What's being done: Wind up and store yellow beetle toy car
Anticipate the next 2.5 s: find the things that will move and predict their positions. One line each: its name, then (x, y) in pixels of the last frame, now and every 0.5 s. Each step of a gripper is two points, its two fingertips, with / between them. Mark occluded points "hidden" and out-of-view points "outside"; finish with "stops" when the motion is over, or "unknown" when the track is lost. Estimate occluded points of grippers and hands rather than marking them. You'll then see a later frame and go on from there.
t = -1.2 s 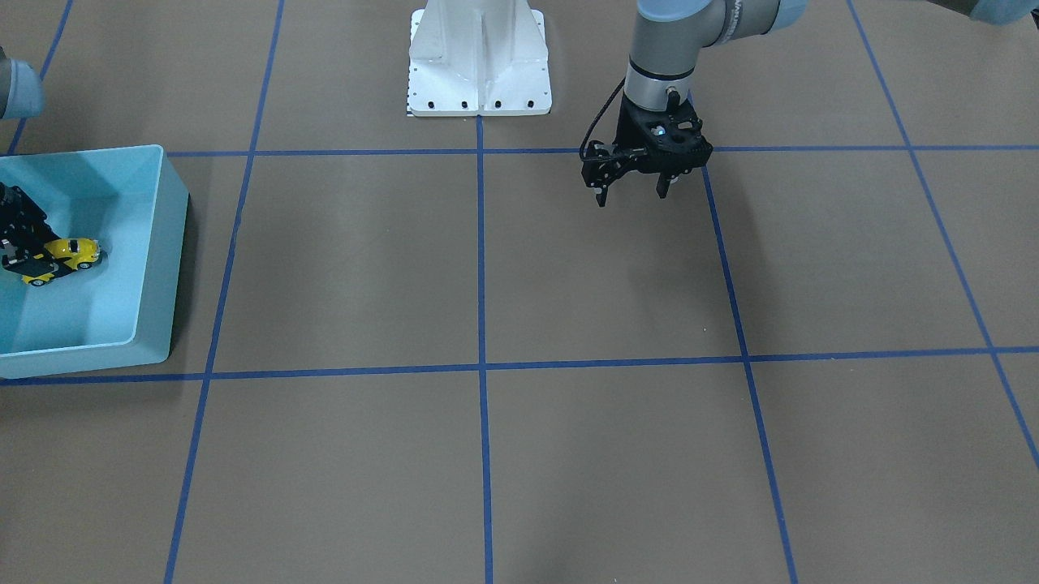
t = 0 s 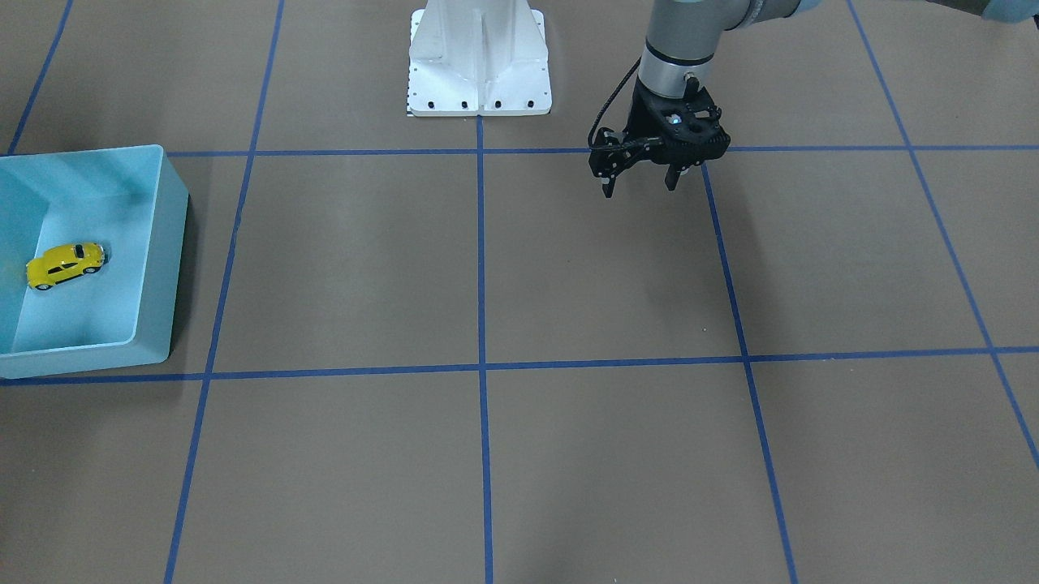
robot's left gripper: (667, 189)/(609, 195) (715, 203)/(655, 211) (831, 234)/(767, 245) (940, 272)/(871, 279) (1017, 315)/(951, 317) outside/(1018, 293)
robot's right gripper: (3, 239)/outside outside outside outside outside outside

